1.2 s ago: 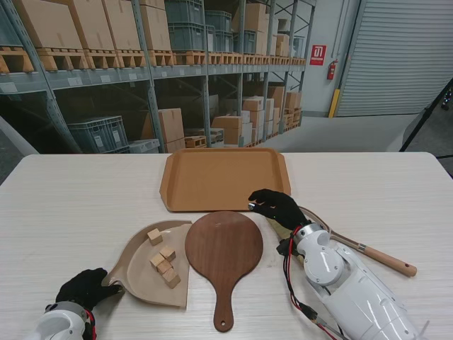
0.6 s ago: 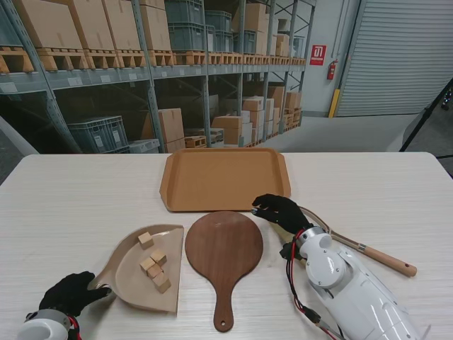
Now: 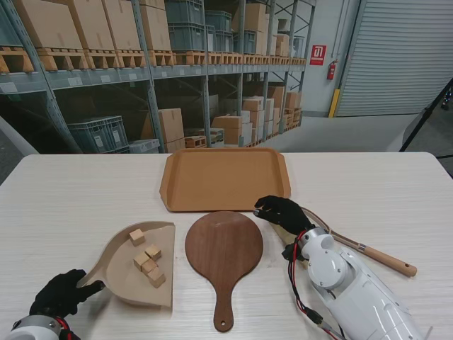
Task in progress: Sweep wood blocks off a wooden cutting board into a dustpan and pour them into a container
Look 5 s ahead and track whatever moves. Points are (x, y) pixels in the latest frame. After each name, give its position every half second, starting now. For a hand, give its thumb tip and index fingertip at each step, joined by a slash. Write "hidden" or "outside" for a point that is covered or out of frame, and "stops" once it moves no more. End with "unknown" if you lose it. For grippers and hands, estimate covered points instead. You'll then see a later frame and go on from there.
beige dustpan: (130, 266) (126, 257) (129, 225) (136, 194) (146, 185) (155, 182) (158, 181) (159, 179) (153, 176) (133, 183) (118, 199)
small wooden block: (137, 237) (132, 229) (134, 199) (138, 172) (150, 165) (161, 164) (171, 164) (188, 164) (204, 164) (209, 164) (209, 164)
small wooden block: (153, 253) (149, 243) (151, 213) (155, 185) (164, 177) (172, 175) (191, 174) (208, 173) stops
small wooden block: (142, 261) (138, 251) (140, 220) (145, 190) (155, 181) (165, 178) (175, 176) (190, 174) (199, 173) stops
small wooden block: (149, 268) (146, 257) (148, 225) (152, 196) (161, 186) (170, 183) (187, 182) (202, 182) stops
small wooden block: (156, 278) (154, 267) (156, 235) (160, 204) (168, 194) (176, 189) (185, 188) (199, 189) (206, 191) stops
left robot hand: (103, 285)/(85, 273) (100, 278)/(80, 269) (103, 246)/(84, 237) (111, 213)/(93, 204) (123, 198)/(106, 188) (134, 189)/(118, 179) (137, 186)/(123, 174) (138, 182)/(125, 170) (130, 179)/(117, 167) (110, 189)/(95, 178) (97, 206)/(81, 196)

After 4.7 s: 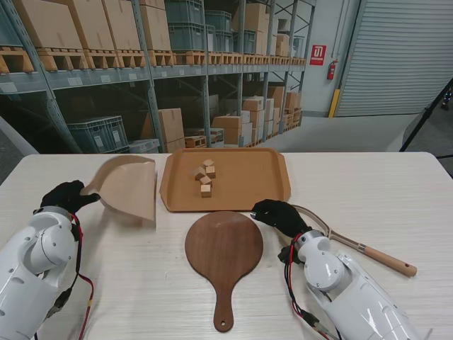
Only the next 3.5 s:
beige dustpan: (122, 189) (117, 204) (118, 211) (118, 215) stops
left robot hand: (99, 196)/(83, 186) (95, 213)/(80, 203) (93, 229)/(78, 218) (91, 233)/(76, 224) (79, 228)/(63, 219) (122, 193)/(110, 183) (177, 193)/(172, 188) (189, 209)/(183, 205)
right robot hand: (251, 215)/(253, 210) (251, 216)/(252, 211) (251, 217)/(251, 212) (251, 217)/(252, 212) (252, 215)/(253, 210) (246, 203)/(246, 198) (234, 195)/(233, 188) (235, 200)/(233, 194)

